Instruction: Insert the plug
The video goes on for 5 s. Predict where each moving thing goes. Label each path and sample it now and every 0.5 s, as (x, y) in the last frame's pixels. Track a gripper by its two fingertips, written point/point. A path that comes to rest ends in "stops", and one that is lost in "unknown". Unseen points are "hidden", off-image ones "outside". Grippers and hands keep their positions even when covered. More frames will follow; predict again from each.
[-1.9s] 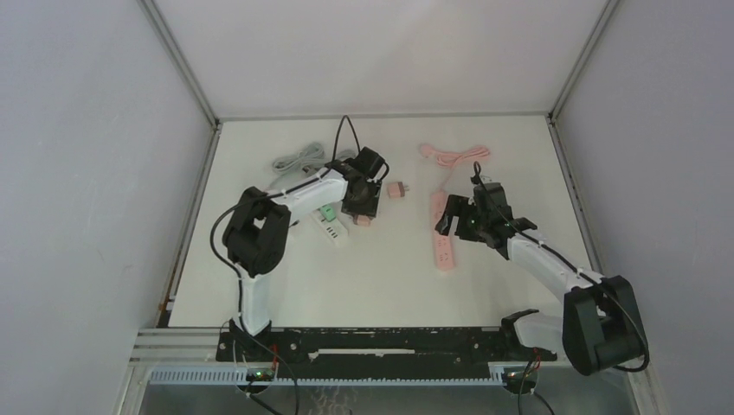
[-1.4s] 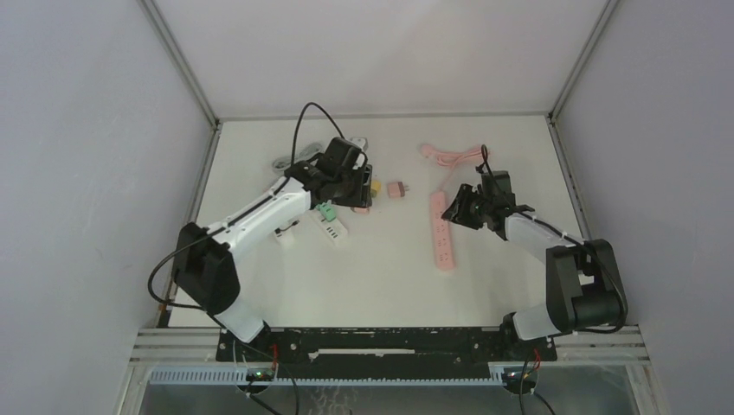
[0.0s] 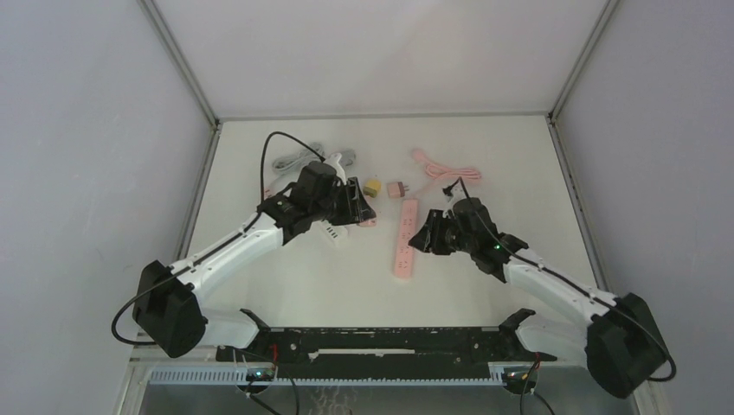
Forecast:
pink plug adapter: (367, 221) (375, 221) hidden hidden hidden hidden hidden (423, 213) (434, 208) hidden hidden
robot's left gripper: (360, 216)/(374, 214) (370, 220)/(381, 214) (376, 220)/(386, 213) (379, 218)/(388, 210) (381, 219)/(389, 211) (386, 222)/(392, 212) (387, 223)/(393, 212) (381, 227)/(395, 217) (377, 252)/(393, 247) (395, 257)/(406, 255) (404, 257)/(411, 254)
robot's right gripper: (409, 243)/(418, 243) (394, 227)/(416, 226) (378, 224)/(401, 221) (376, 221)/(394, 218) (375, 221)/(391, 217) (378, 221)/(393, 216) (385, 219)/(394, 216) (397, 229)/(406, 227) (431, 211)/(440, 211) (428, 212)/(437, 212) (417, 215)/(425, 215)

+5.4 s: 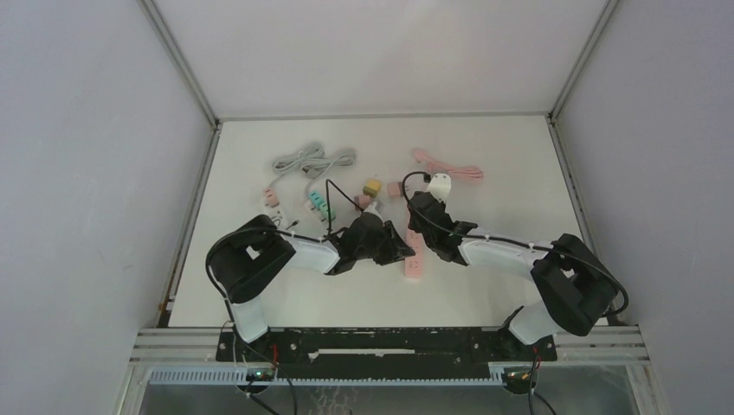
robot's right gripper: (414, 212)/(422, 213) (414, 212)/(423, 213) (411, 214)/(419, 214) (410, 214)/(419, 215) (410, 217)/(419, 218) (409, 221)/(418, 221) stops

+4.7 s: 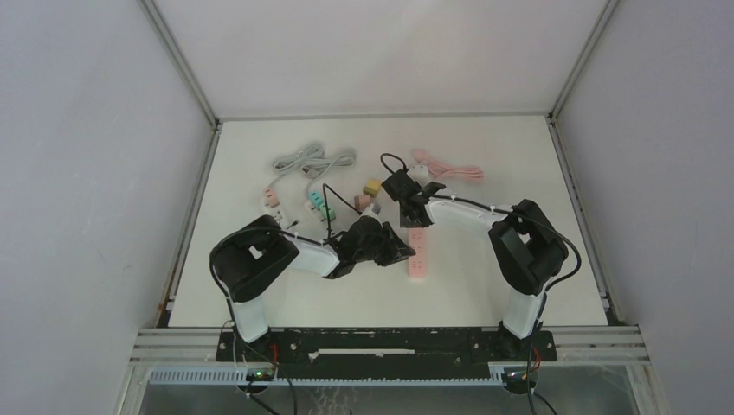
robot's left gripper: (410, 256)/(414, 253) (410, 256)/(414, 253) (411, 256)/(415, 253) (411, 255)/(415, 253) (411, 255)/(414, 254) (406, 267)/(413, 264) (365, 248)/(384, 244) (342, 210)/(365, 207) (348, 200)/(370, 197) stops
robot's right gripper: (410, 226)/(419, 226) (402, 228)/(426, 227) (402, 212)/(422, 212) (412, 211)/(421, 211) (413, 212)/(421, 212) (412, 212)/(422, 212) (408, 192)/(440, 192) (426, 207)/(458, 208) (434, 205)/(463, 208) stops

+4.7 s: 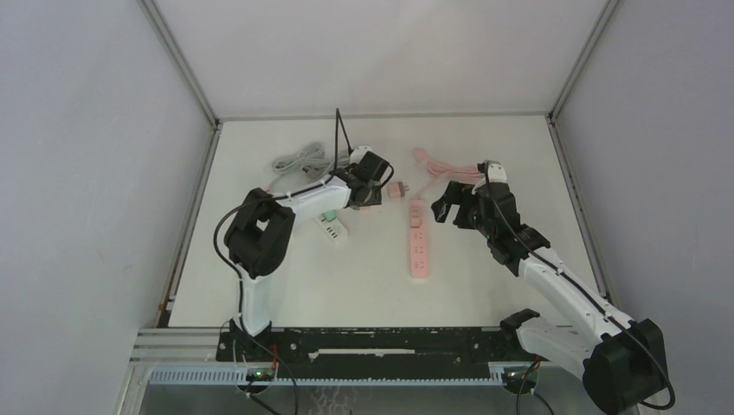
pink plug adapter: (362, 202) (362, 203) (365, 205) (370, 209) (378, 220) (381, 226) (383, 227) (385, 229) (390, 233) (397, 237) hidden
robot's left gripper: (351, 199)/(370, 198) (351, 199)/(368, 198) (353, 201)/(367, 200) (360, 204)/(374, 203) (371, 214)/(383, 214) (378, 222)/(389, 222) (380, 224)/(391, 223) (383, 226)/(394, 226) (384, 227)/(396, 226) (357, 226)/(374, 223) (382, 250)/(398, 248)
robot's right gripper: (435, 205)/(464, 208) (434, 204)/(463, 207) (428, 208)/(456, 209) (404, 226)/(427, 212) (391, 239)/(410, 219) (379, 234)/(394, 214) (383, 234)/(391, 222) (383, 235)/(388, 226) (386, 239)/(392, 230) (400, 235)/(408, 228) (417, 228)/(427, 225)

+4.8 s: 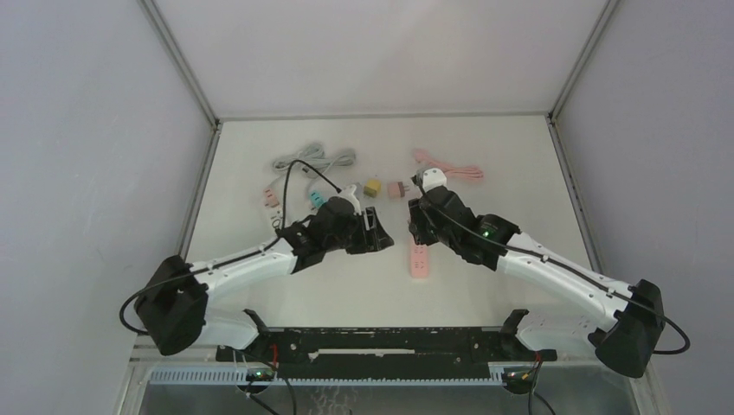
robot's left gripper: (375, 243)/(392, 241) (393, 261)/(405, 259) (408, 259)/(418, 257) (413, 260)/(419, 257) stops

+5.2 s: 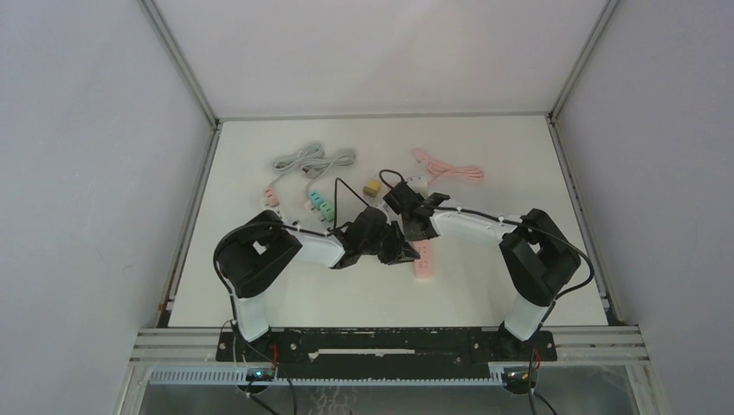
robot's left gripper: (415, 259)/(419, 257) (415, 259)/(419, 257) (415, 259)/(419, 257) (416, 259)/(419, 257) (416, 258)/(419, 257) (416, 258)/(420, 257) (416, 259)/(420, 257) (416, 258)/(420, 257) (416, 259)/(420, 257) (407, 266)/(418, 263) (370, 247)/(390, 246)
robot's right gripper: (415, 237)/(424, 236) (415, 238)/(424, 237) (417, 237)/(426, 236) (414, 236)/(429, 234) (415, 231)/(430, 230) (418, 230)/(426, 230) (416, 232)/(424, 230) (418, 232)/(426, 232) (417, 232)/(425, 231) (412, 232)/(435, 230) (428, 215)/(462, 217)

